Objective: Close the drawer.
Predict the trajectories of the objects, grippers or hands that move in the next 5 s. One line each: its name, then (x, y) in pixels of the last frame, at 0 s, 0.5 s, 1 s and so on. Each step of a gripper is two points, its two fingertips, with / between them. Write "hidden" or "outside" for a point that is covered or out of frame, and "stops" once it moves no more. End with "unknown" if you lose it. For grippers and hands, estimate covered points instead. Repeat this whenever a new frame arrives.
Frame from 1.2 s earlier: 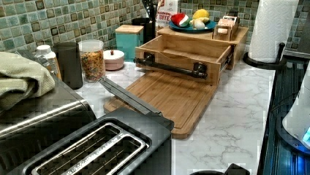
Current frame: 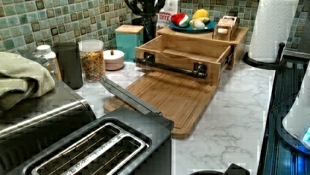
wooden drawer with black handle: (183, 58) (183, 58) (183, 58) (183, 58) (183, 58) (185, 56) (188, 54) (191, 52) (197, 47) (199, 44) (199, 44)
black robot gripper: (149, 40)/(152, 39) (149, 59)/(152, 59) (153, 74)/(156, 74) (155, 72)/(158, 71) (157, 69)/(160, 69) (161, 67)/(164, 67) (165, 65)/(168, 65) (170, 62)/(173, 61) (178, 55)/(181, 55) (182, 52)/(185, 52) (182, 52)/(185, 52)

